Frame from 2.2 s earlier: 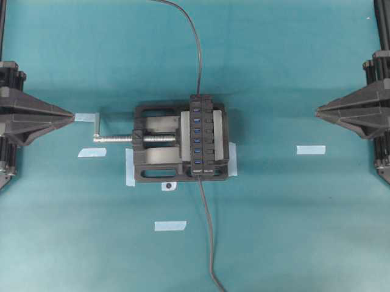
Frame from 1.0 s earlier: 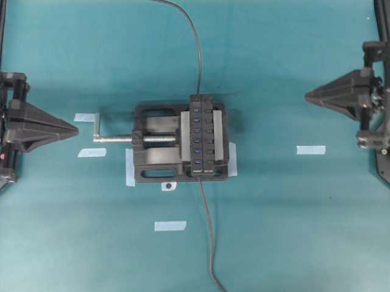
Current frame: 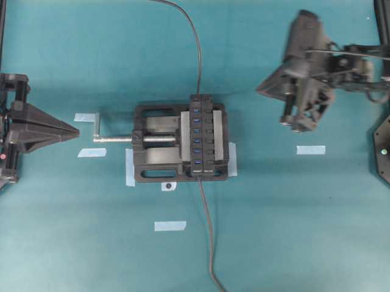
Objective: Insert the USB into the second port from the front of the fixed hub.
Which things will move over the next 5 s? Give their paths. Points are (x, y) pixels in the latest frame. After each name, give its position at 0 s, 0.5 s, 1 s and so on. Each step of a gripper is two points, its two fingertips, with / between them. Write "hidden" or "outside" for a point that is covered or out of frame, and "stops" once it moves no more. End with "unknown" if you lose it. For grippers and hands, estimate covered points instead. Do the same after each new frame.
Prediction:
robot's right gripper: (255, 87)/(255, 87) (224, 87)/(224, 87) (213, 90)/(213, 90) (208, 91)/(209, 90) (198, 110)/(206, 70) (193, 113)/(201, 75) (190, 112)/(198, 75) (191, 107)/(197, 81) (186, 101)/(190, 84) (188, 95)/(189, 91) (185, 90)/(186, 87)

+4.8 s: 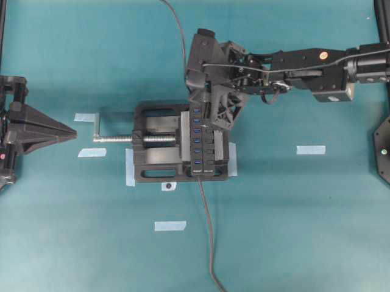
black USB plug with cable: (196, 98) (196, 98) (194, 107) (194, 119) (195, 131) (197, 141) (197, 147) stops
robot's right gripper: (185, 93)/(185, 89) (188, 94)/(188, 90) (188, 106)/(188, 102) (187, 117)/(187, 113) (189, 131)/(189, 127) (191, 139)/(191, 136) (190, 147)/(191, 143) (191, 146)/(191, 143) (193, 144)/(194, 140) (188, 144)/(189, 140) (189, 144)/(189, 141)

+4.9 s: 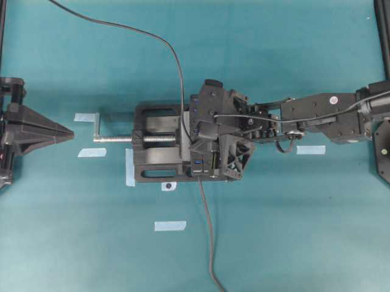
robot's right gripper: (189, 144)/(189, 141) (194, 147)/(194, 144) (195, 148)/(195, 144) (198, 150)/(198, 146) (198, 150)/(198, 147) (198, 159)/(200, 141) (193, 166)/(197, 129) (194, 164)/(198, 127) (217, 160)/(220, 120) (240, 158)/(242, 117) (247, 158)/(248, 118)

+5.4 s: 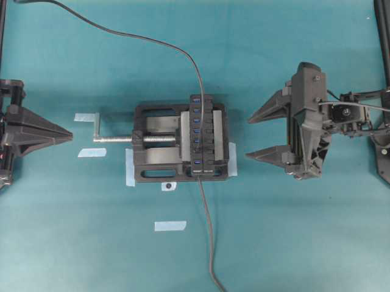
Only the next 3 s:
robot's right gripper: (248, 158)/(249, 118) (247, 158)/(248, 118) (238, 163)/(239, 124) (235, 164)/(236, 124) stops

